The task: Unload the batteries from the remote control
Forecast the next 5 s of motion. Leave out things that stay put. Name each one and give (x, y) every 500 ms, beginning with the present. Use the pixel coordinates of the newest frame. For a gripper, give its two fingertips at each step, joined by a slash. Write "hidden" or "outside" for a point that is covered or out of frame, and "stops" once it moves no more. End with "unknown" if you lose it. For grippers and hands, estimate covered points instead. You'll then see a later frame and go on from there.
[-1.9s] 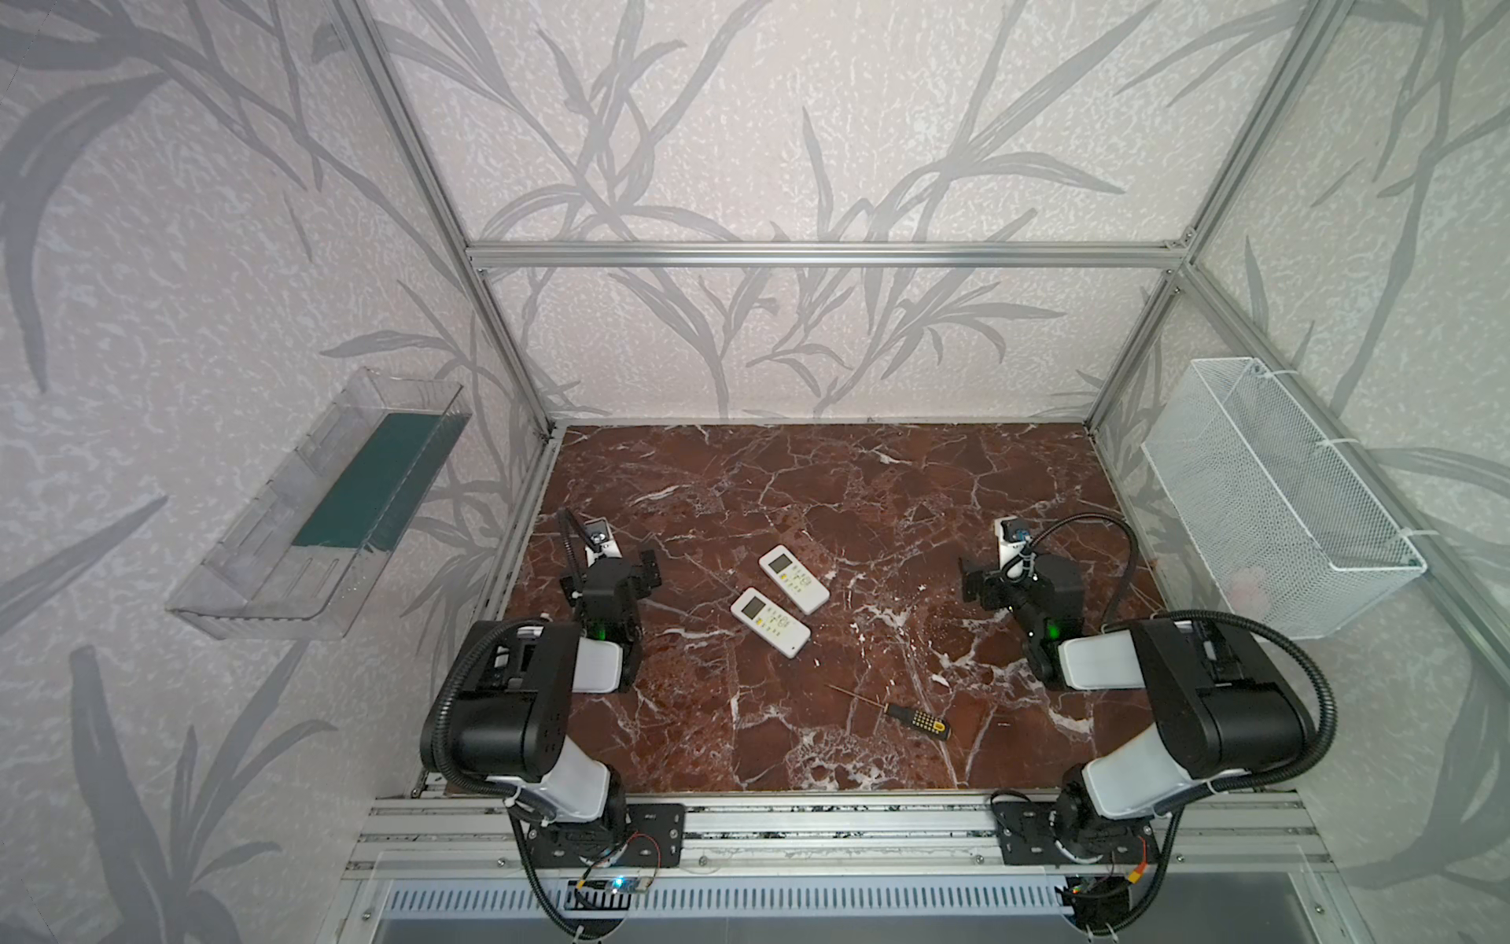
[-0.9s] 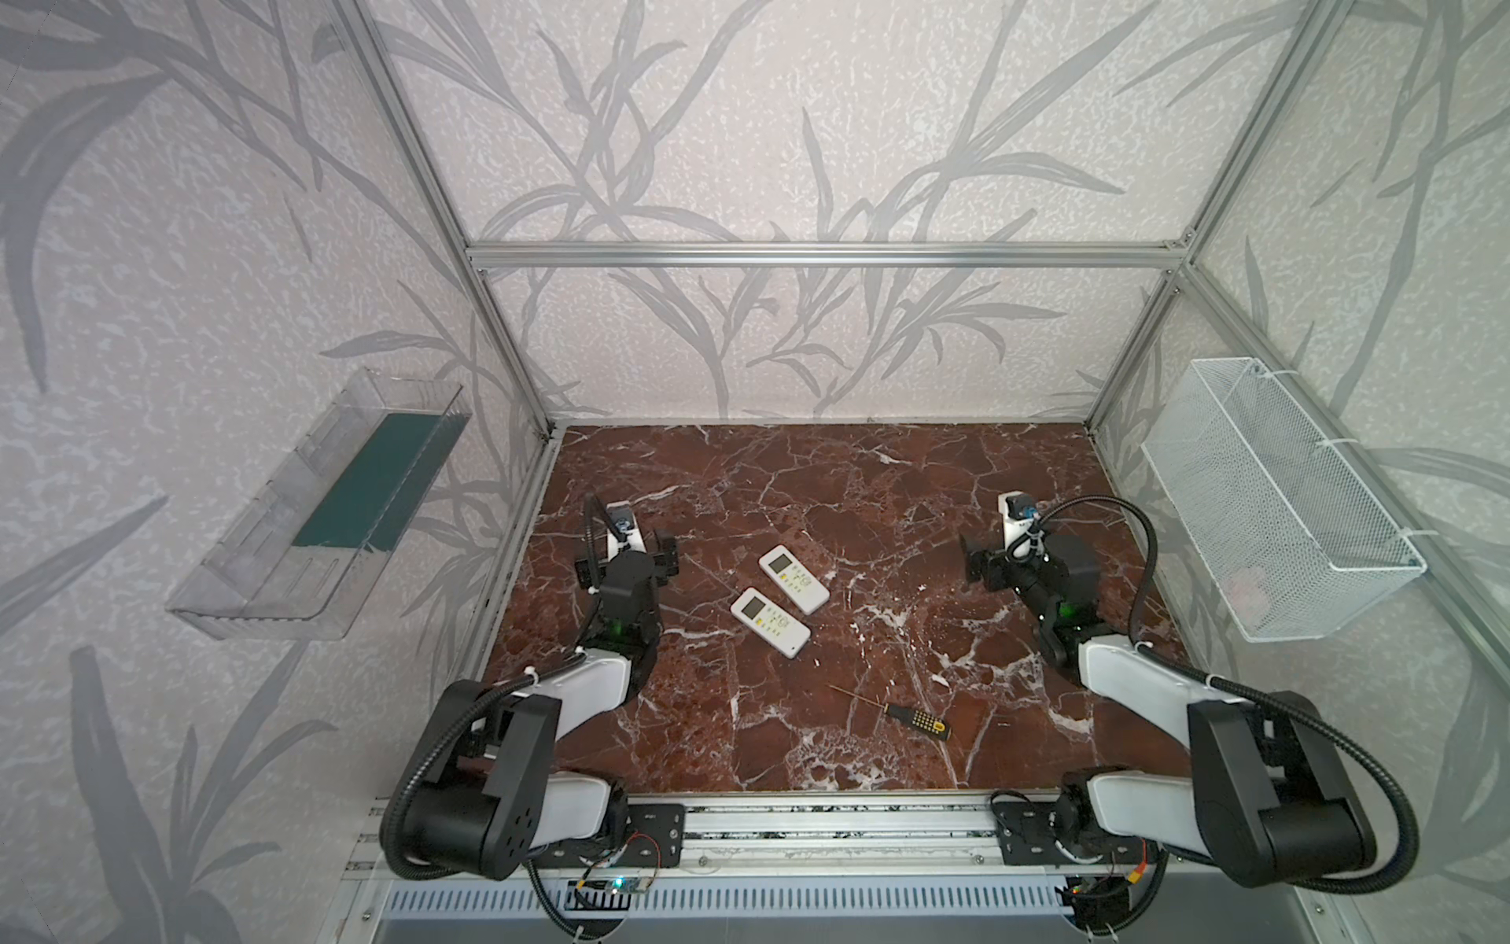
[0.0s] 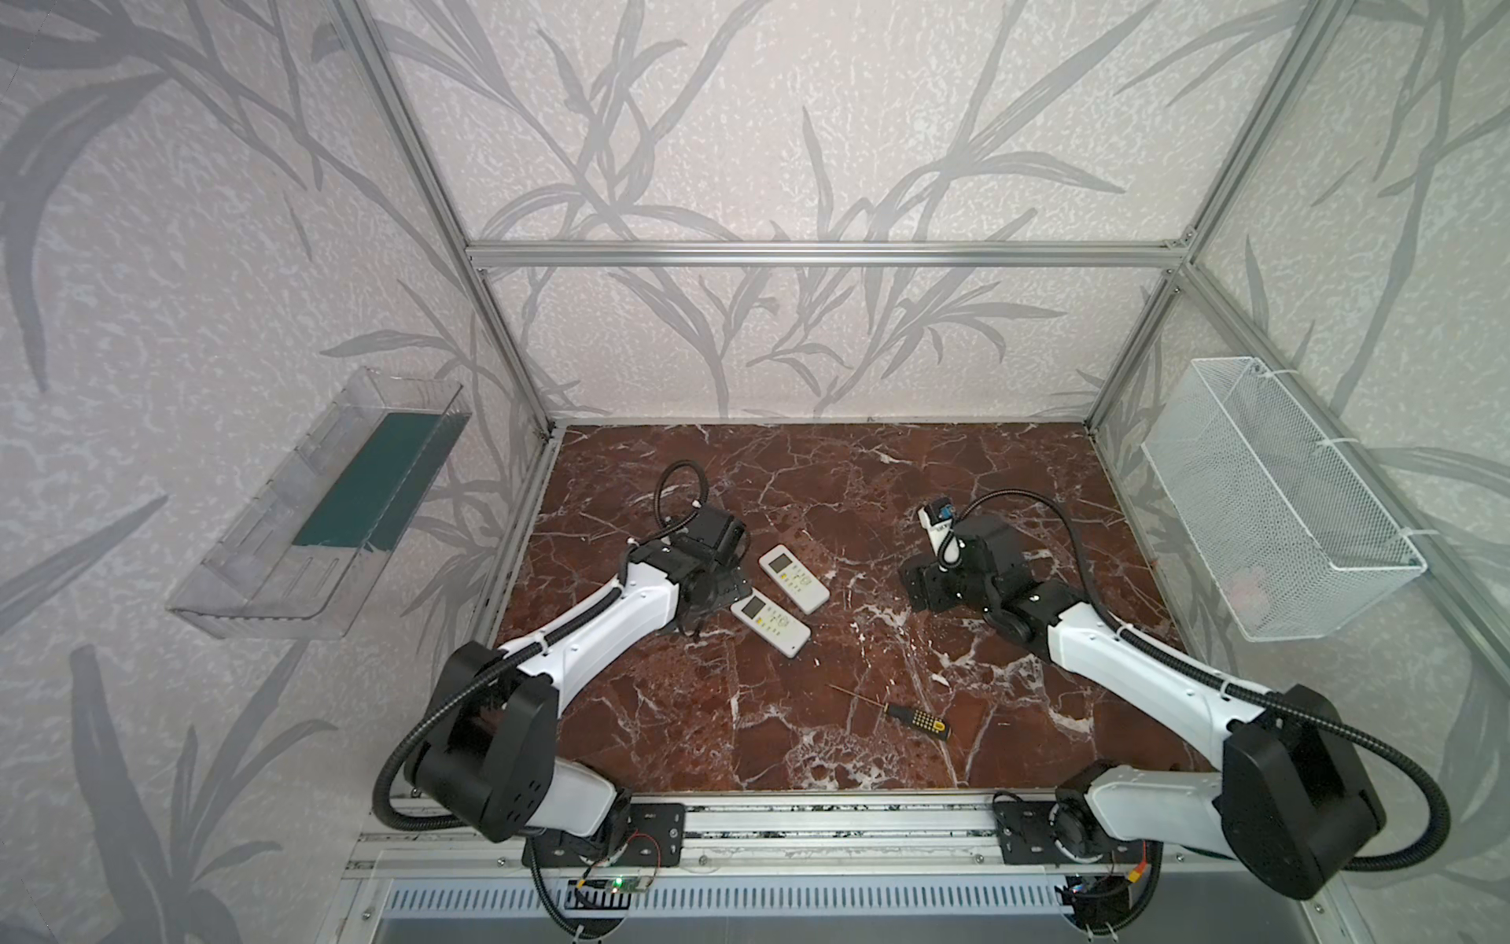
white remote control: (769, 621) (769, 621) (769, 621) (769, 621) (766, 624) (765, 618) (777, 591) (792, 571) (799, 562) (808, 557) (821, 550)
left gripper: (736, 585)/(715, 614) (749, 592)/(723, 622) (762, 598)/(732, 631) (764, 599)/(734, 630) (766, 600)/(736, 625) (772, 594)/(741, 612) (785, 569)/(755, 588) (797, 545)/(771, 569) (805, 533)/(781, 559) (815, 524)/(792, 550) (824, 516)/(802, 542)
right gripper: (904, 571)/(911, 607) (905, 581)/(913, 614) (906, 590)/(915, 622) (909, 588)/(918, 620) (910, 586)/(920, 620) (894, 593)/(911, 627) (848, 599)/(872, 628) (818, 585)/(841, 611) (813, 572)/(836, 598) (822, 573)/(843, 601) (844, 575)/(849, 607)

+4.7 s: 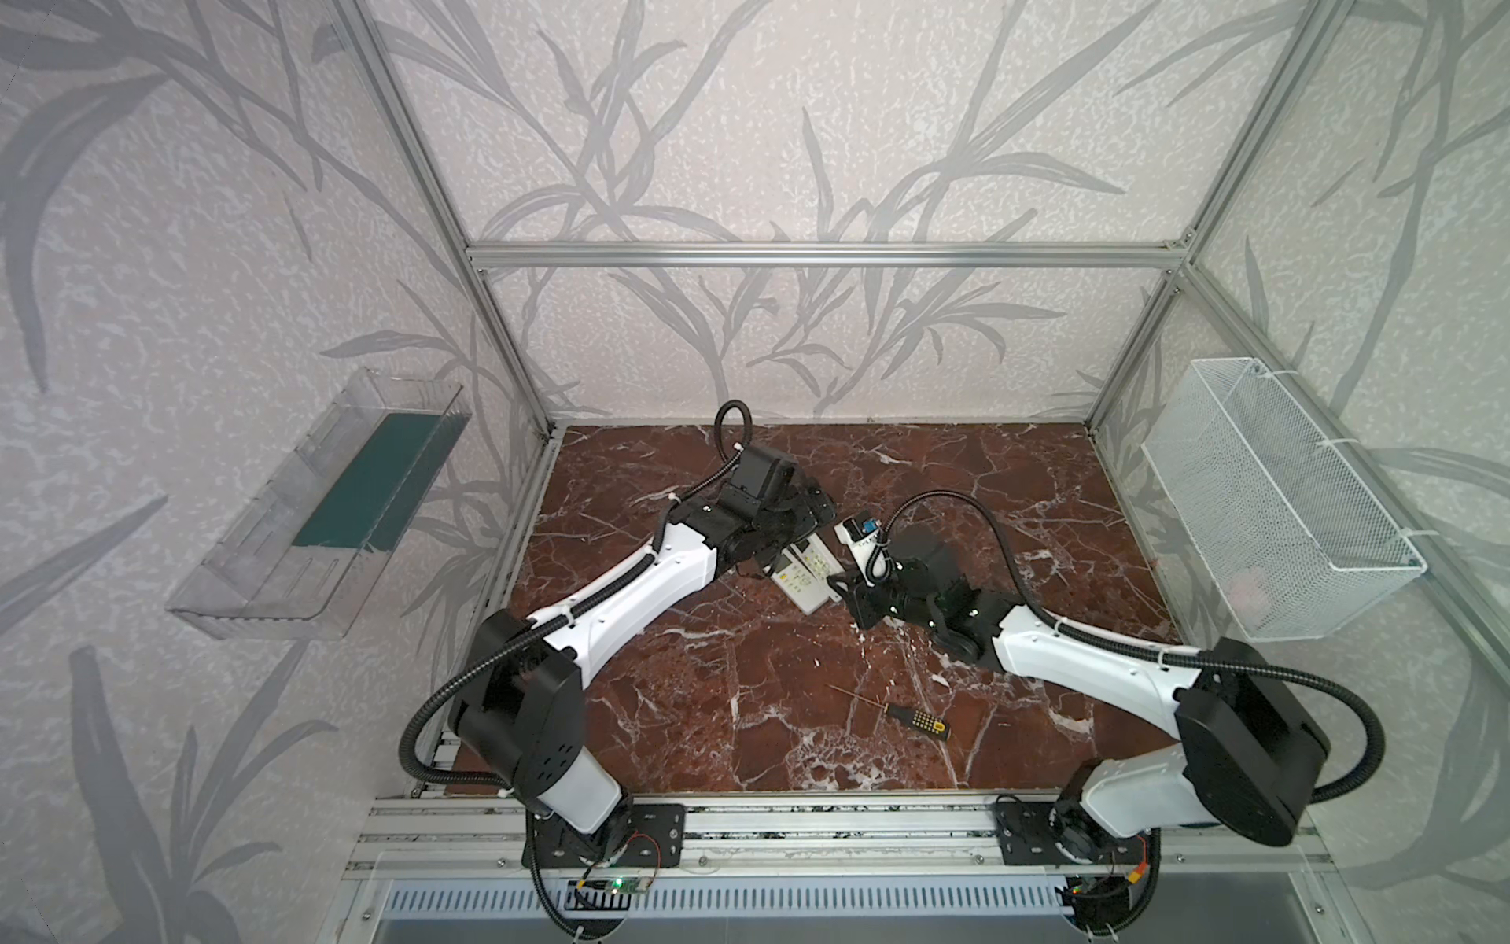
white remote control: (814, 555) (826, 548) (830, 548) (828, 550) (822, 547) (815, 529) (826, 520) (830, 511) (832, 504) stops
small white battery cover: hidden hidden hidden hidden hidden (834, 552) (846, 546) (854, 535) (860, 526) stops
left gripper: (821, 519)/(797, 545) (826, 514)/(805, 540) (823, 517)/(805, 540) (819, 520)/(800, 543) (813, 516)/(796, 540) (806, 499)/(793, 527) (819, 492)/(803, 526) (821, 485)/(805, 519) (821, 480)/(807, 513) stops
right gripper: (828, 578)/(849, 607) (854, 573)/(849, 607) (875, 564)/(847, 597) (878, 561)/(850, 594) (881, 562)/(863, 595) (882, 563)/(894, 597) (873, 542)/(893, 573) (862, 530)/(881, 558) (852, 519)/(868, 545) stops

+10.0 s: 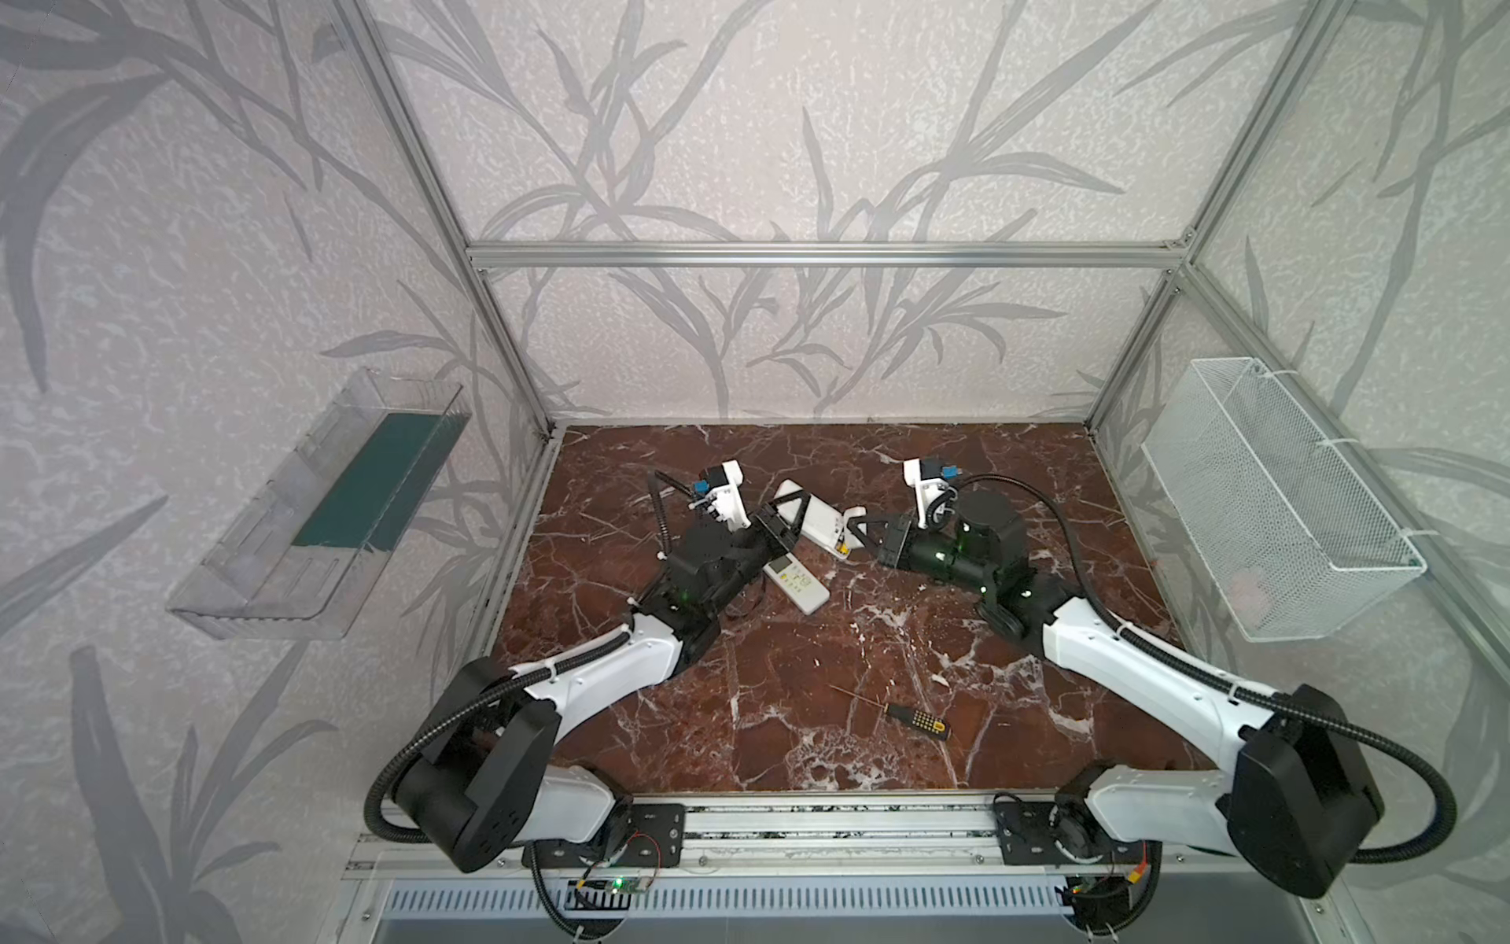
white remote control: (814, 522) (802, 543) (799, 552) (795, 550) (795, 551) (798, 557) (800, 562) (800, 562) (804, 575) (811, 600) (795, 637)
small white battery cover: (852, 524) (890, 531) hidden hidden hidden hidden hidden hidden hidden hidden (911, 573)
left gripper: (807, 496)/(793, 531) (795, 517)/(781, 550) (794, 528)/(778, 561) (788, 526)/(774, 559) (788, 527)/(774, 560) (791, 534)/(775, 566) (793, 540)/(776, 571) (793, 538)/(776, 571) (775, 536)/(764, 570) (743, 531)/(740, 569) (730, 546)/(733, 582)
right gripper: (849, 519)/(859, 536) (882, 531)/(892, 548) (909, 564)/(913, 582) (909, 566)/(914, 587) (896, 563)/(899, 586) (857, 570)/(850, 592) (822, 575)/(805, 596) (809, 566)/(793, 589) (815, 576)/(797, 599) (830, 598)/(811, 622) (812, 633)/(794, 660)

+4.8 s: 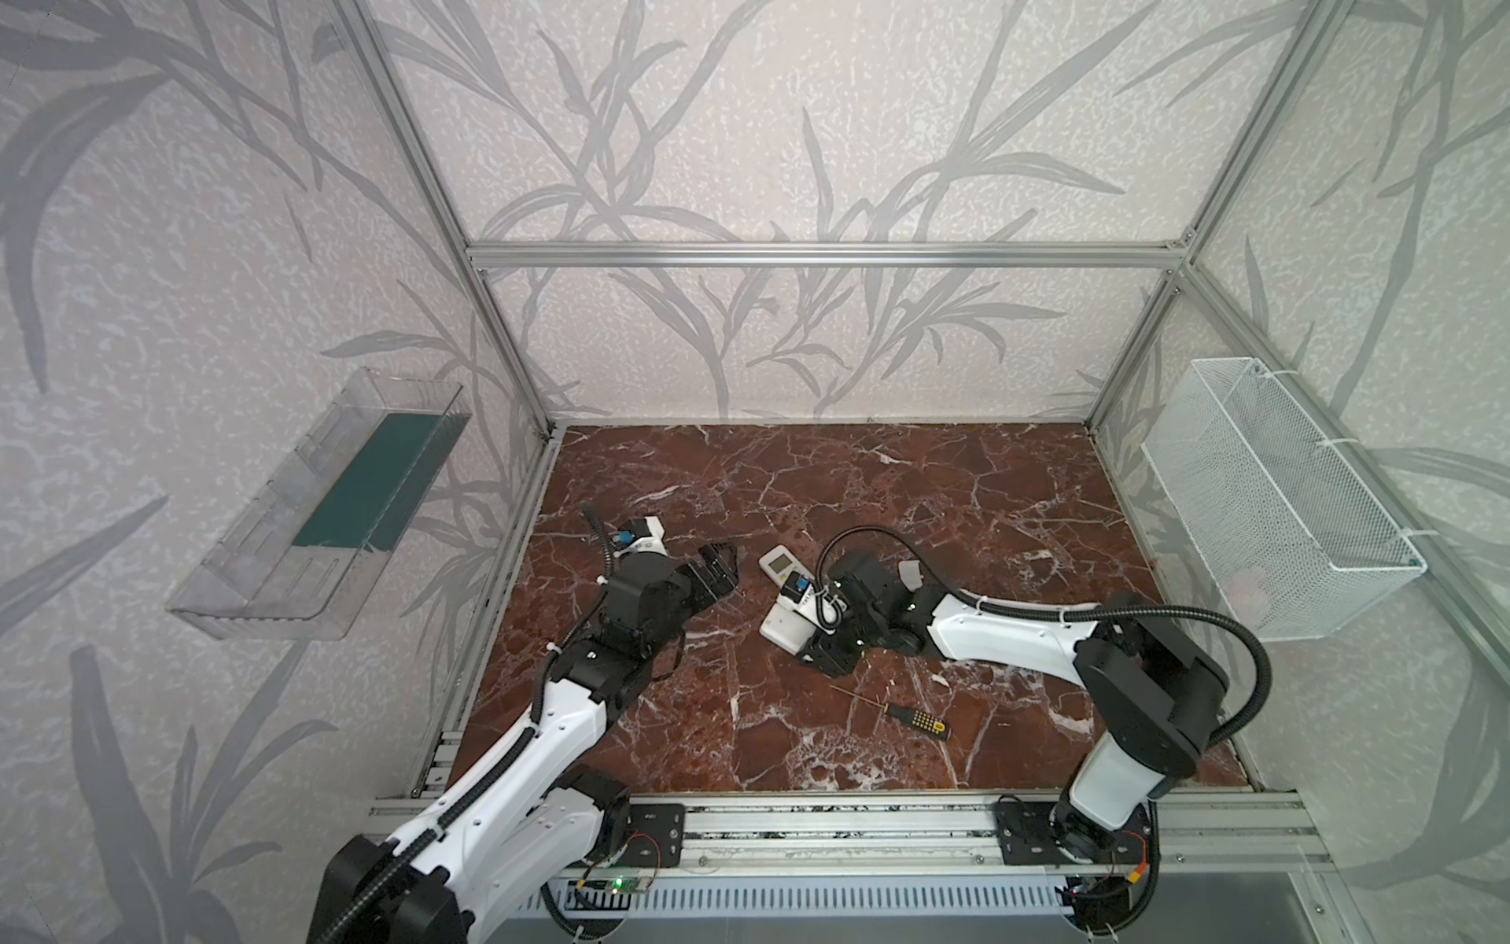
black and yellow screwdriver: (901, 713) (901, 713) (901, 713) (901, 713) (901, 713) (901, 713) (901, 712) (901, 708) (901, 704) (905, 702) (892, 673)
left gripper: (731, 545)/(734, 581) (729, 548)/(731, 583) (731, 549)/(733, 583) (732, 548)/(735, 582) (741, 541)/(743, 578) (761, 540)/(756, 577) (776, 548)/(763, 583) (781, 549)/(767, 583) (787, 550)/(771, 583) (788, 550)/(771, 583) (804, 546)/(787, 579)
right gripper: (819, 630)/(800, 656) (802, 637)/(786, 666) (804, 640)/(789, 670) (807, 643)/(794, 674) (835, 638)/(822, 666) (886, 653)/(871, 676) (912, 698)/(896, 718) (914, 702)/(900, 721) (917, 707)/(905, 724) (923, 708)/(911, 725) (908, 682)/(896, 697)

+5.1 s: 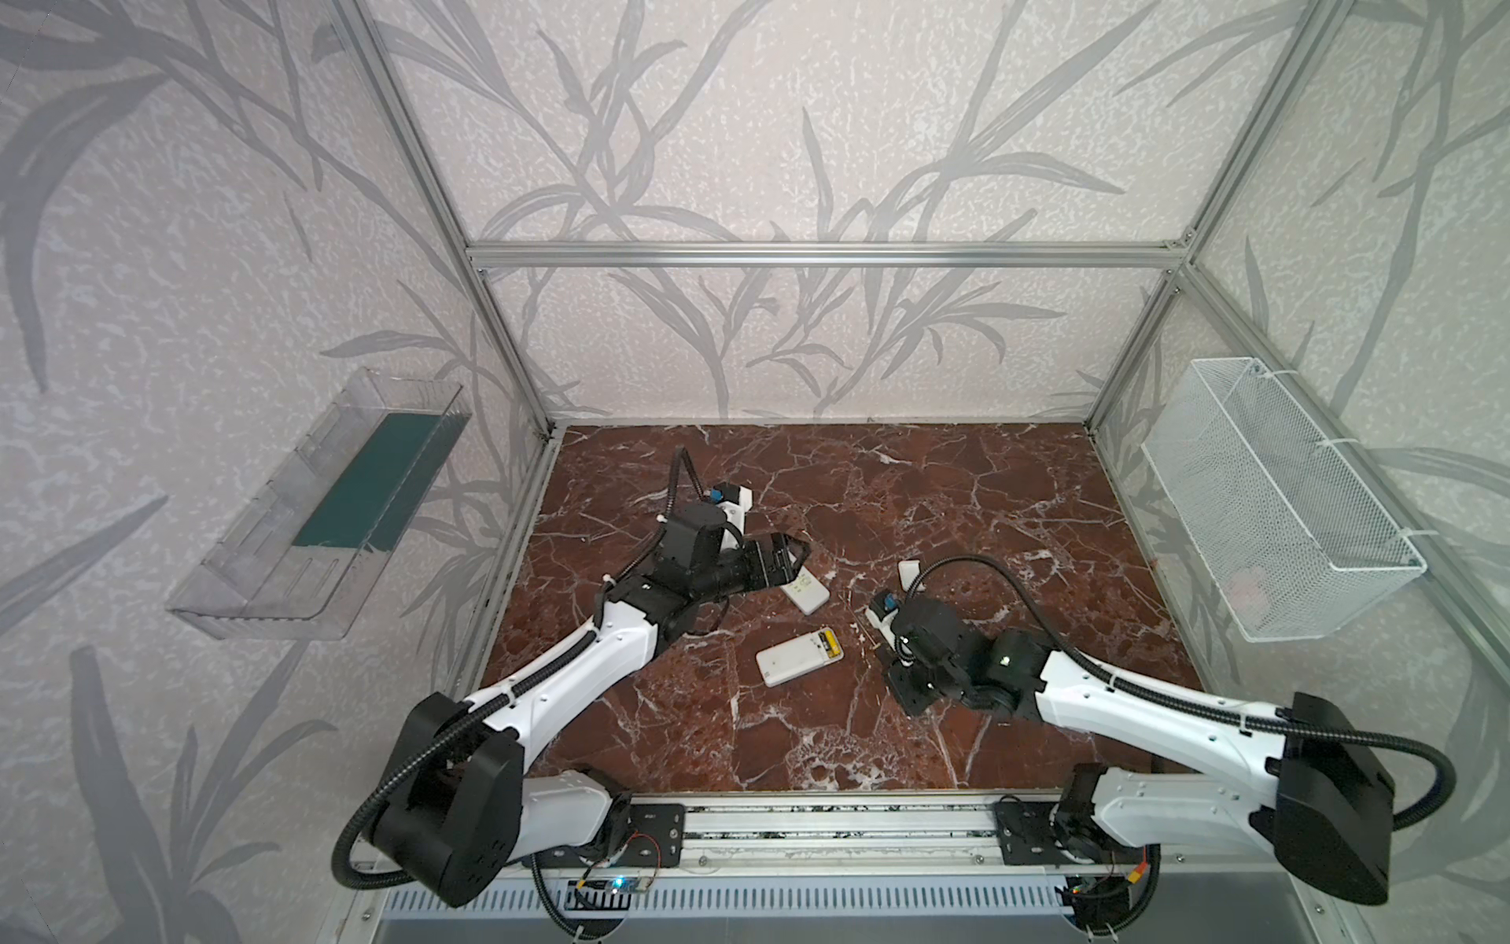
black and yellow screwdriver: (887, 663) (861, 618) (859, 611) (856, 604) (854, 595) (849, 579) (849, 571) (852, 569) (852, 569) (876, 588) (884, 609)
left gripper: (809, 545)/(793, 578) (826, 550)/(809, 581) (819, 536)/(807, 566) (815, 537)/(804, 562) (812, 533)/(802, 555) (803, 517)/(795, 537) (801, 509)/(793, 529) (802, 505)/(792, 526) (800, 503)/(789, 526) (771, 499)/(762, 532) (759, 509)/(751, 547)
right gripper: (901, 673)/(890, 687) (875, 628)/(864, 640) (873, 621)/(861, 632) (871, 613)/(859, 625) (871, 604)/(859, 616) (871, 592)/(859, 605) (873, 584)/(860, 600) (875, 580)/(861, 597) (873, 579)/(859, 595) (888, 586)/(874, 602) (894, 605)/(882, 619)

